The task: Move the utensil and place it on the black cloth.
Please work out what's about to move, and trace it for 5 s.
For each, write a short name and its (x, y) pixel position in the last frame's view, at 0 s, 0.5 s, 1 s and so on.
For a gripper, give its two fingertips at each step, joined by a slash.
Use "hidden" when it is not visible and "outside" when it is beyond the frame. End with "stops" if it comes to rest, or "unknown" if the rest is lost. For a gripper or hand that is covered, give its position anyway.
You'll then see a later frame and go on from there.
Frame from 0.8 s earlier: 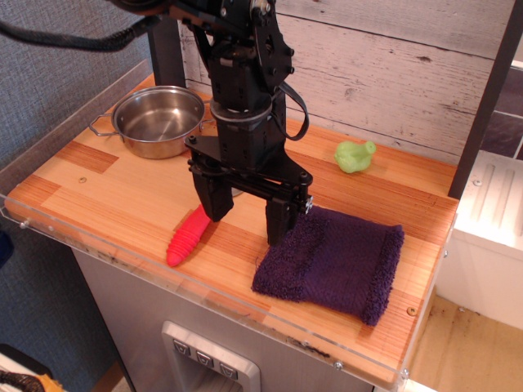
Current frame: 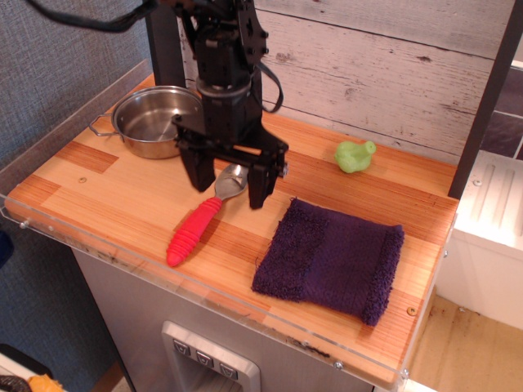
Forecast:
steel pot with two handles: (159, 122) (159, 122) (155, 123) (146, 126) (137, 129) (200, 141) (301, 204) (356, 242) (334, 236) (328, 238) (333, 245)
black robot gripper: (203, 189)/(256, 207) (186, 150)/(234, 164) (176, 129)/(215, 139) (175, 135)/(200, 142) (175, 141)/(185, 145) (243, 162)/(255, 167) (346, 238)/(361, 246) (399, 282)/(415, 293) (377, 274)/(391, 283) (367, 278)/(381, 287) (354, 276)/(388, 294)

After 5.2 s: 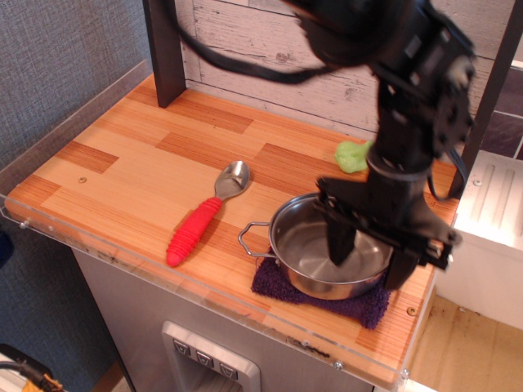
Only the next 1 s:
black robot gripper: (338, 264)/(391, 290) (268, 240)/(324, 264) (197, 217)/(257, 239)

